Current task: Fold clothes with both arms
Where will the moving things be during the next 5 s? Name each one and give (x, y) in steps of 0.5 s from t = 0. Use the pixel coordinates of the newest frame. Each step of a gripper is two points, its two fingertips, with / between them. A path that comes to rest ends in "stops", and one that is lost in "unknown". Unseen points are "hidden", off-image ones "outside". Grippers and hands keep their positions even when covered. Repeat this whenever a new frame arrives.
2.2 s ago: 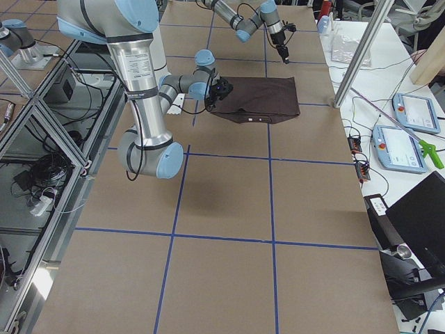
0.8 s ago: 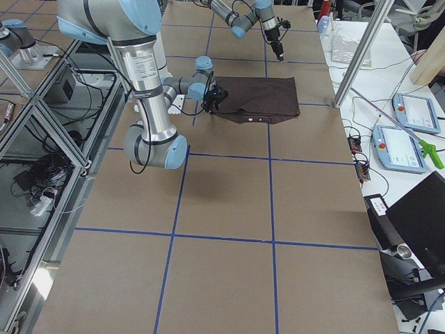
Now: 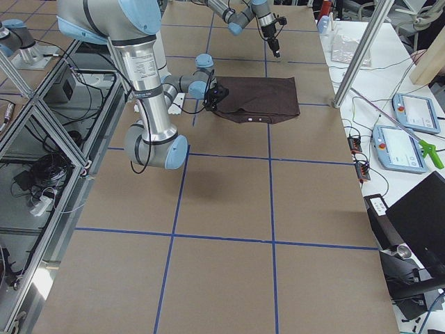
dark brown shirt: (254, 99) (254, 99) (253, 99) (252, 99) (252, 99) (252, 99) (251, 99) (249, 99) (246, 99) stops
robot's left gripper: (275, 57)/(278, 58) (259, 58)/(262, 58) (230, 69)/(233, 69) (217, 75)/(221, 77) (215, 77)/(218, 79) (214, 78)/(216, 79) (213, 78)/(216, 79) (214, 79)/(214, 79) (210, 75)/(210, 75) (202, 70)/(202, 70) (210, 66)/(210, 66)
robot's right gripper: (215, 109)/(215, 109) (213, 106)/(213, 106) (212, 105)/(212, 105) (212, 105)/(211, 105) (212, 105)/(211, 105) (212, 104)/(211, 104) (211, 104)/(211, 104) (211, 104)/(211, 104) (209, 104)/(209, 105) (197, 101)/(196, 101) (212, 97)/(211, 98)

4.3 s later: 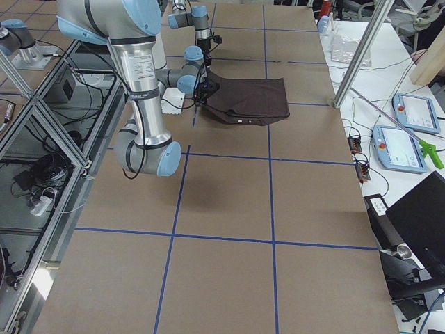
dark brown shirt: (245, 99) (245, 100) (245, 101) (245, 102) (248, 102) (252, 102) stops
robot's left gripper: (205, 72)/(206, 72) (202, 68)/(202, 68) (220, 64)/(220, 64) (240, 66)/(240, 66) (264, 72)/(264, 72) (282, 73)/(283, 73) (285, 60)/(290, 63) (283, 51)/(288, 53) (283, 48)/(288, 50) stops
robot's right gripper: (202, 103)/(202, 103) (201, 99)/(200, 99) (221, 96)/(221, 97) (241, 98)/(241, 98) (265, 103)/(265, 103) (285, 106)/(281, 111) (287, 89)/(279, 101) (257, 84)/(250, 94) (234, 90)/(234, 91) (232, 91)/(232, 93) (230, 95)/(231, 97)

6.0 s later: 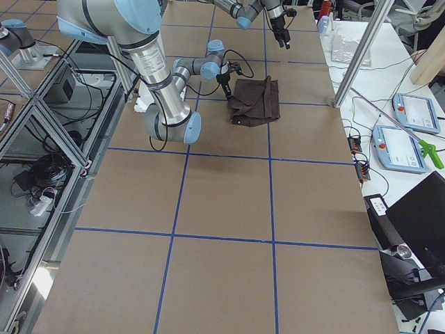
robot's left gripper: (282, 48)/(287, 50) (282, 48)/(287, 49) (282, 48)/(287, 49) (282, 48)/(287, 49) (281, 48)/(287, 49) (281, 48)/(287, 49) (281, 48)/(287, 49) (281, 48)/(287, 49) (280, 47)/(285, 49) (280, 36)/(279, 41) (282, 15)/(278, 21)
robot's right gripper: (227, 97)/(229, 99) (229, 97)/(231, 100) (230, 98)/(231, 99) (236, 96)/(236, 96) (255, 99)/(255, 99) (270, 106)/(270, 106) (282, 111)/(282, 111) (284, 113)/(285, 114) (287, 115)/(294, 125) (293, 144)/(296, 159) (287, 182)/(289, 201)

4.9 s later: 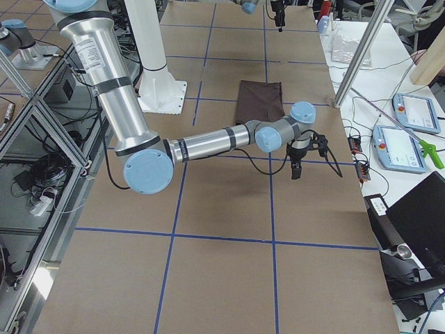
robot's left gripper: (282, 18)/(278, 23) outside/(271, 6) outside/(259, 4) outside/(259, 2) outside/(259, 1) outside outside/(251, 1) stops
robot's right gripper: (288, 177)/(290, 196) (277, 205)/(280, 227) (273, 203)/(275, 226) (270, 195)/(272, 217) (268, 196)/(270, 218) (267, 197)/(268, 220) (264, 198)/(264, 221) (261, 199)/(261, 222) (261, 195)/(261, 218) (260, 190)/(261, 213) (260, 190)/(261, 212)

